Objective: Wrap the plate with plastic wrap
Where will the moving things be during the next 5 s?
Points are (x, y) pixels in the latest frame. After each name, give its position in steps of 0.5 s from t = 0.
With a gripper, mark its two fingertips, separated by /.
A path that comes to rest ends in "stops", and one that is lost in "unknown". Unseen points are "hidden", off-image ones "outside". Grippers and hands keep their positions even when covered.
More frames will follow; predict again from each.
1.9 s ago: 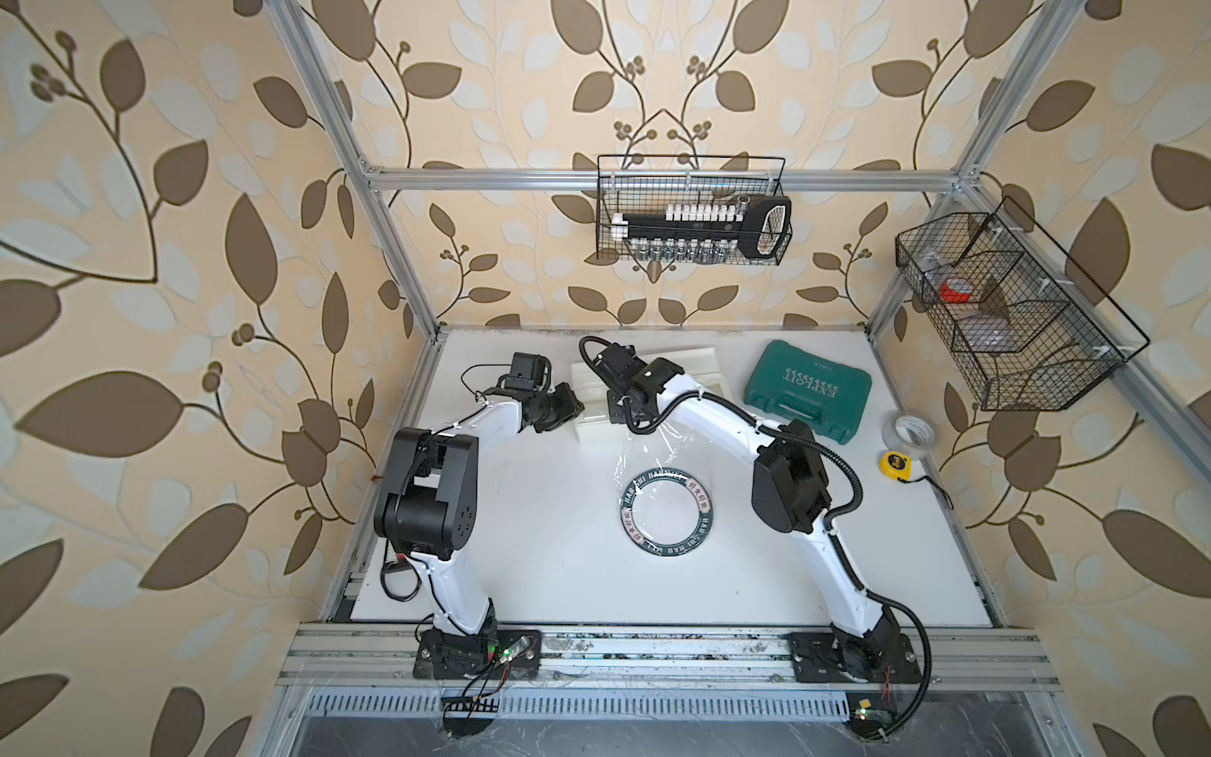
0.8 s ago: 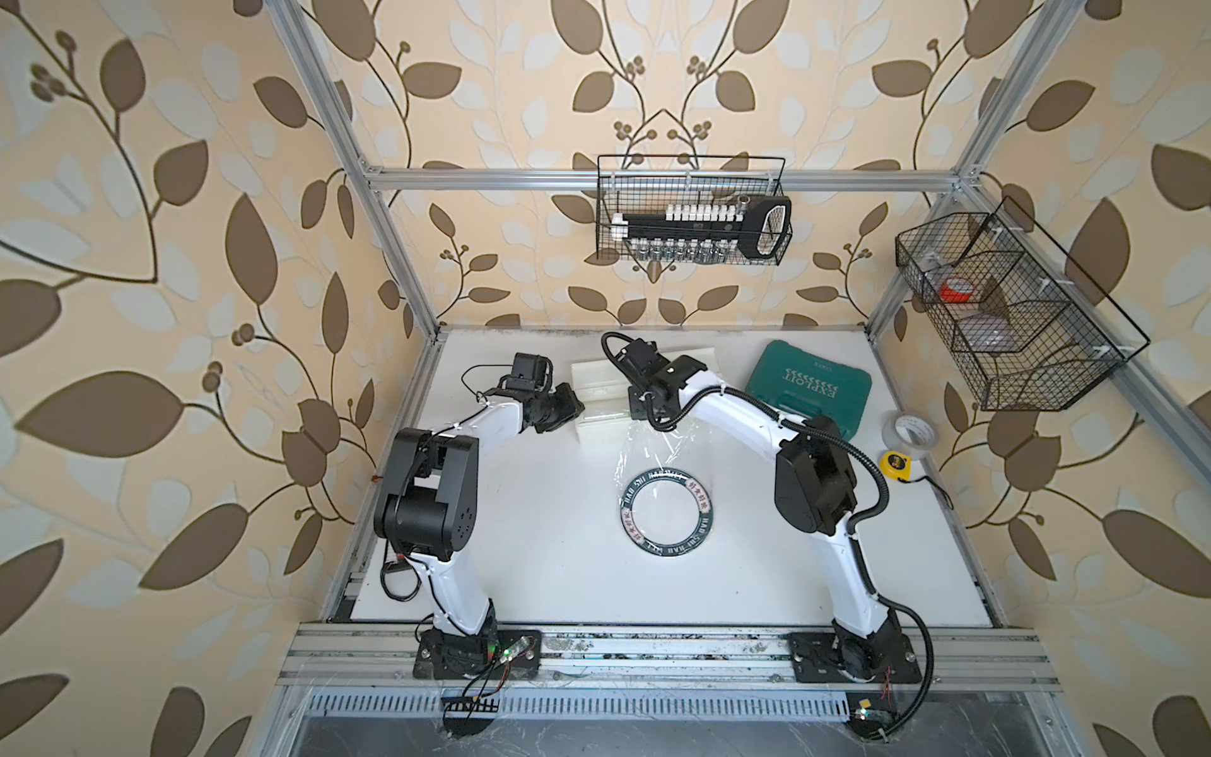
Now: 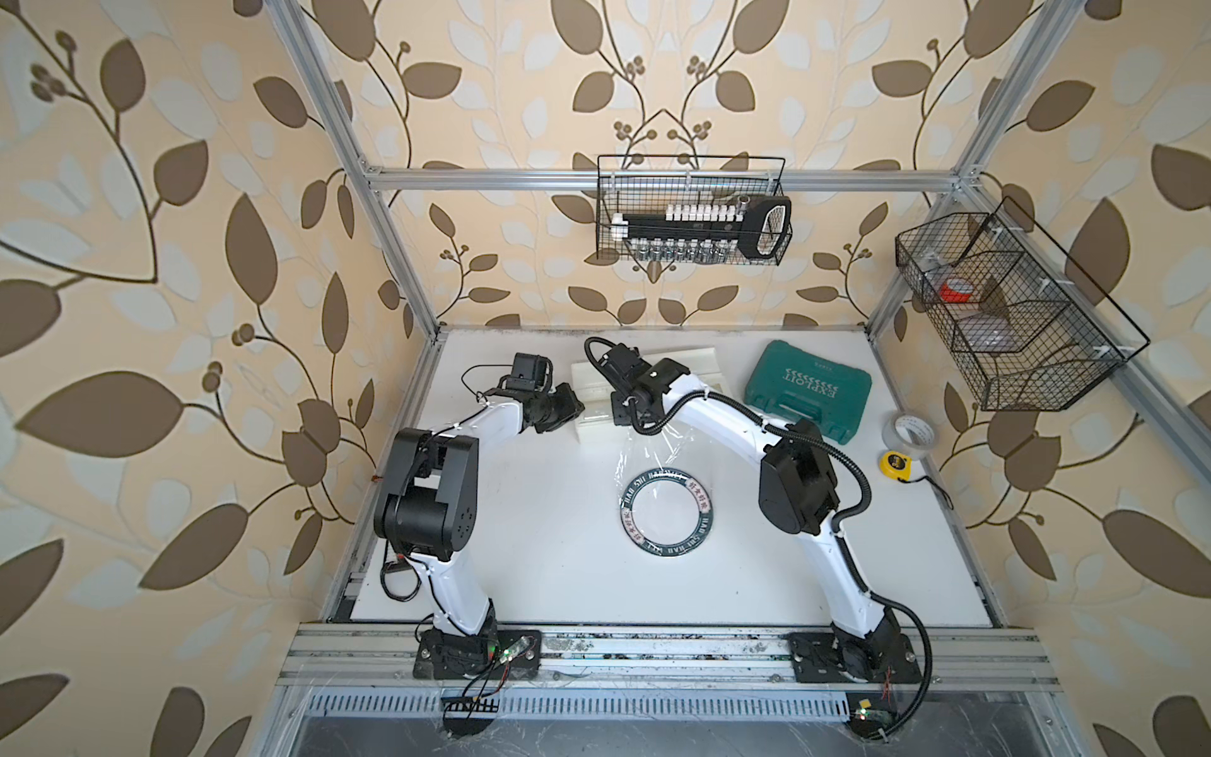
robot's left gripper: (573, 414)/(580, 410) (573, 414)/(580, 410) (573, 414)/(580, 410) (574, 414)/(580, 410) (574, 414)/(580, 410) (575, 414)/(582, 410) (577, 411)/(585, 406) (595, 439)/(617, 430) (614, 516)/(632, 510) (633, 519)/(640, 516) (637, 521)/(641, 518)
robot's right gripper: (627, 413)/(640, 411) (630, 412)/(638, 411) (649, 408)/(657, 406) (696, 398)/(703, 398) (716, 393)/(724, 393) (726, 390)/(733, 390) (726, 388)/(746, 389) (736, 431)/(754, 436) (712, 515)/(725, 522) (701, 510)/(710, 517) (706, 515)/(706, 516)

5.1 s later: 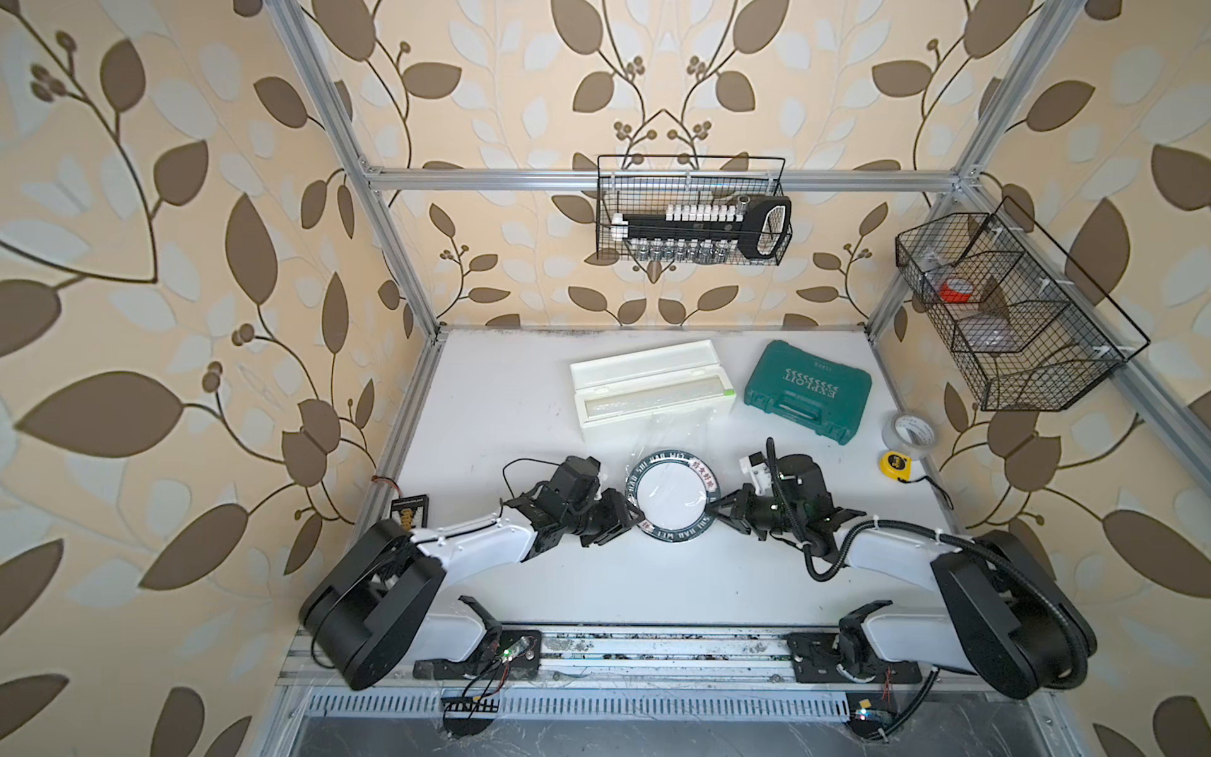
white plate with dark patterned rim: (672, 496) (673, 488) (673, 486) (672, 485) (674, 459) (677, 431) (683, 435) (677, 479) (670, 477) (668, 453) (668, 448)
clear plastic wrap sheet: (670, 475) (672, 471) (672, 470) (672, 469) (674, 450) (675, 430) (681, 432) (675, 467) (670, 467) (668, 449) (668, 444)
robot's left gripper: (630, 523)/(642, 515) (590, 430)/(610, 414) (625, 418)/(634, 403) (629, 409)/(629, 409) (638, 437)/(638, 436) (647, 459)/(649, 452) (597, 469)/(606, 454) (615, 397)/(639, 389) (654, 428)/(674, 417) (655, 444)/(665, 433) (654, 445)/(657, 442)
robot's right gripper: (706, 510)/(707, 510) (714, 487)/(714, 487) (714, 493)/(715, 493) (713, 493)/(713, 493) (712, 468)/(712, 468) (714, 452)/(714, 452) (722, 450)/(722, 451) (718, 491)/(718, 491) (711, 486)/(711, 486) (706, 465)/(706, 466) (705, 460)/(706, 461)

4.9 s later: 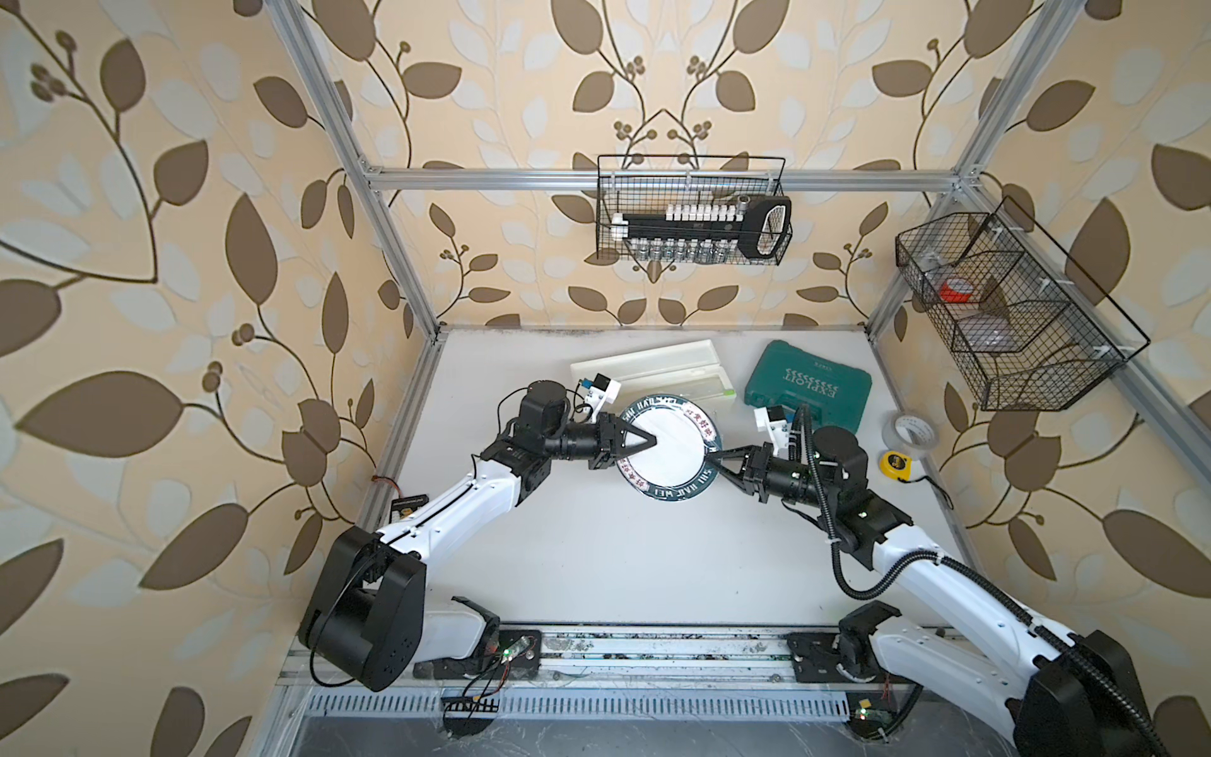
white plate with dark patterned rim: (668, 447) (666, 456) (670, 471) (672, 475) (672, 475) (664, 503) stops
clear plastic wrap sheet: (668, 443) (666, 452) (670, 466) (672, 469) (672, 471) (664, 498) stops
robot's left gripper: (655, 444)/(657, 441) (652, 447)/(655, 446) (657, 464)/(659, 463) (658, 464)/(659, 463) (660, 466)/(662, 465) (652, 499)/(655, 498) (648, 494)/(660, 487) (594, 491)/(617, 477) (602, 495)/(614, 487) (611, 490)/(613, 488) (612, 489)/(613, 489)
robot's right gripper: (706, 459)/(706, 460) (732, 427)/(748, 432) (685, 430)/(708, 420) (679, 452)/(687, 448) (685, 459)/(686, 460) (707, 459)/(729, 467) (709, 454)/(732, 458) (712, 470)/(733, 475) (708, 482)/(720, 486) (707, 484)/(716, 487) (704, 489)/(711, 493)

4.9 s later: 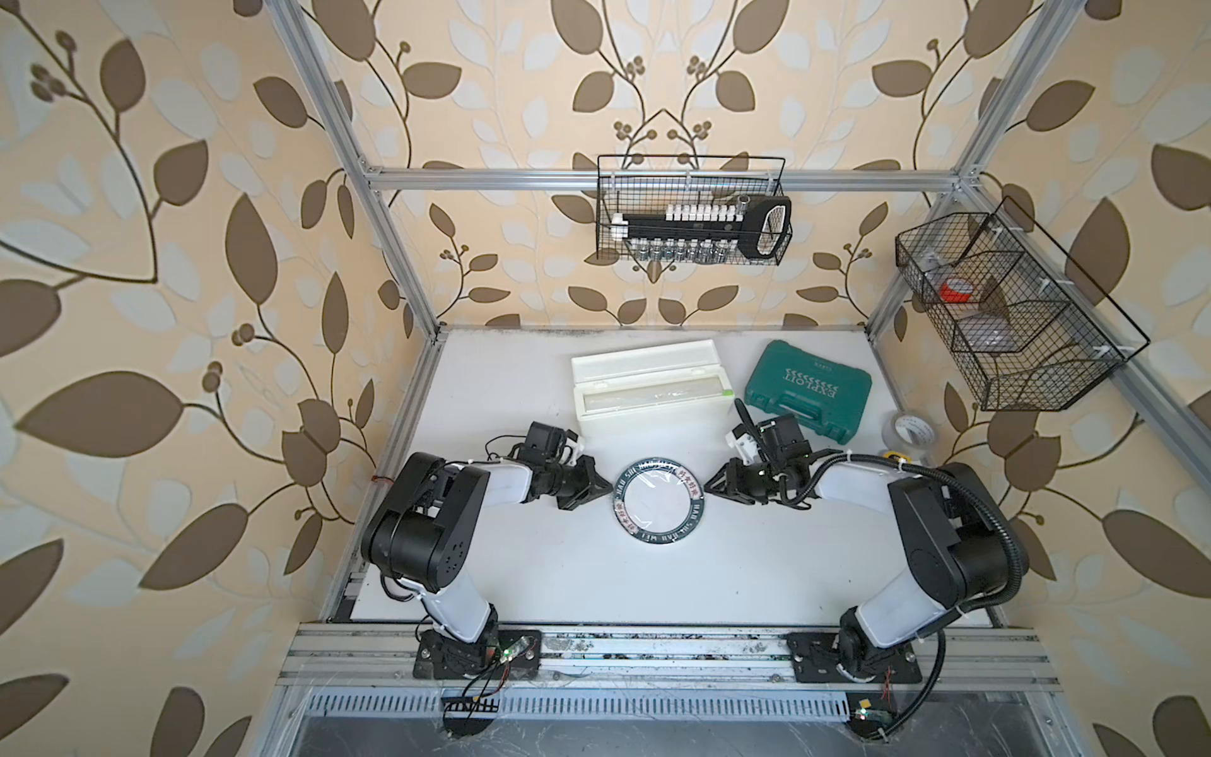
robot's left gripper: (612, 489)/(613, 489) (613, 490)/(613, 489) (610, 496)/(610, 495) (595, 489)/(616, 479) (613, 500)/(629, 495) (624, 505)/(629, 503) (604, 496)/(624, 486) (619, 511)/(638, 502) (627, 515)/(638, 509) (621, 513)/(635, 506) (612, 505)/(632, 495)
robot's right gripper: (705, 488)/(712, 491) (705, 488)/(706, 488) (705, 494)/(705, 494) (707, 487)/(721, 489) (686, 496)/(702, 497) (688, 494)/(698, 495) (690, 484)/(710, 490) (699, 506)/(716, 515) (688, 516)/(692, 519) (680, 511)/(692, 521) (696, 490)/(715, 500)

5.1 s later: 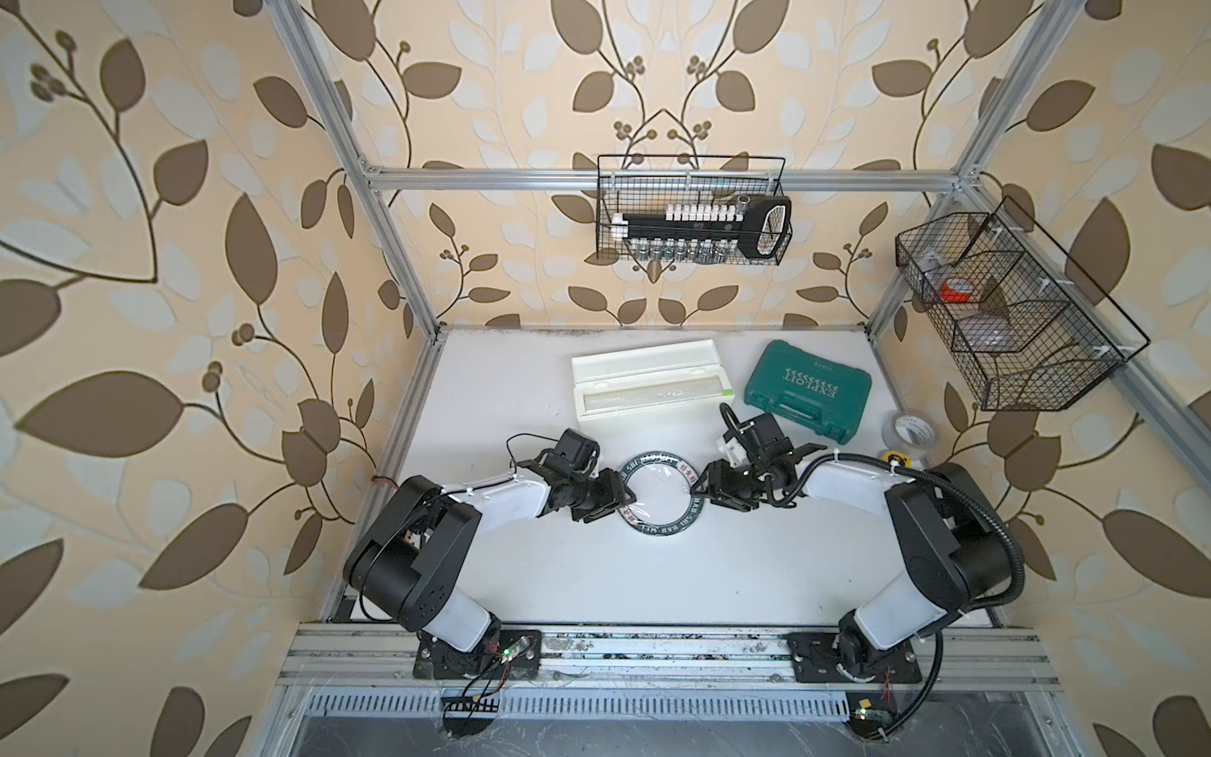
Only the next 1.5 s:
robot's left gripper: (615, 508)/(634, 498) (593, 466)/(620, 461) (490, 445)/(534, 438) (483, 451)/(527, 446)
robot's right gripper: (691, 492)/(710, 500) (723, 445)/(753, 449) (813, 411)/(864, 421) (793, 435)/(838, 440)

